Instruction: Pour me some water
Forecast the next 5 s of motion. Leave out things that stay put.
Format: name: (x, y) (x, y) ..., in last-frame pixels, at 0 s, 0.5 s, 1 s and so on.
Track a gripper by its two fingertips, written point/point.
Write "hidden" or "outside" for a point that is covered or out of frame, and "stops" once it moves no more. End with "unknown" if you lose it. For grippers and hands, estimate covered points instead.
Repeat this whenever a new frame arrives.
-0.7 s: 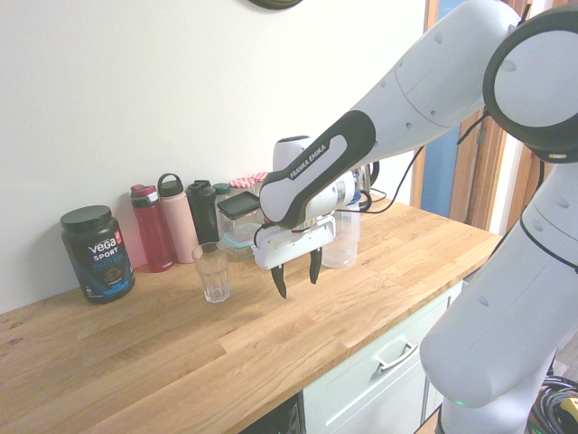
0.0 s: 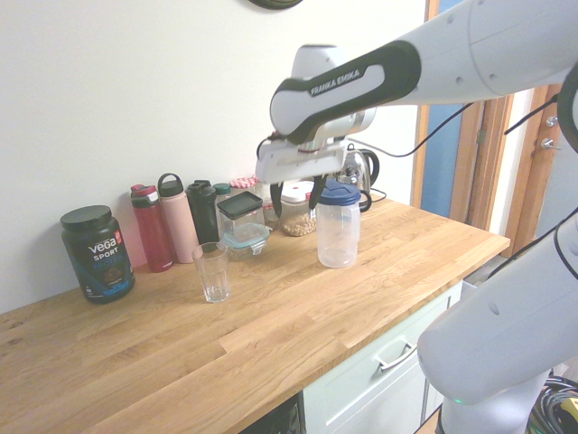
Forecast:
clear pitcher with blue lid: (338, 225) (338, 225) (338, 225) (338, 225) (338, 225) (336, 225) (332, 221) (300, 214) (259, 205) (244, 229) (250, 232)
robot gripper: (279, 218)/(311, 210) (311, 213)/(341, 205) (339, 210)/(366, 202) (339, 217)/(364, 207) (339, 224)/(361, 213) (342, 226)/(358, 217) (343, 223)/(354, 217) (316, 211)/(325, 205) (280, 195)/(286, 189) (261, 214)/(264, 208) (261, 214)/(264, 210)

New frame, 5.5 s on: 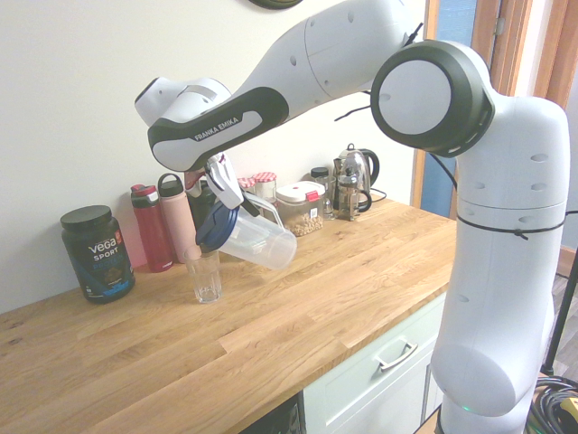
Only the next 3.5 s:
clear pitcher with blue lid: (247, 232) (248, 232) (258, 205) (279, 204) (313, 208) (327, 211) (335, 221) (338, 225)
robot gripper: (256, 216)/(259, 211) (257, 215)/(260, 210) (275, 185)/(277, 180) (298, 192)/(303, 187) (330, 205)/(338, 200) (338, 215)/(349, 210) (346, 224)/(357, 218) (349, 227)/(360, 221)

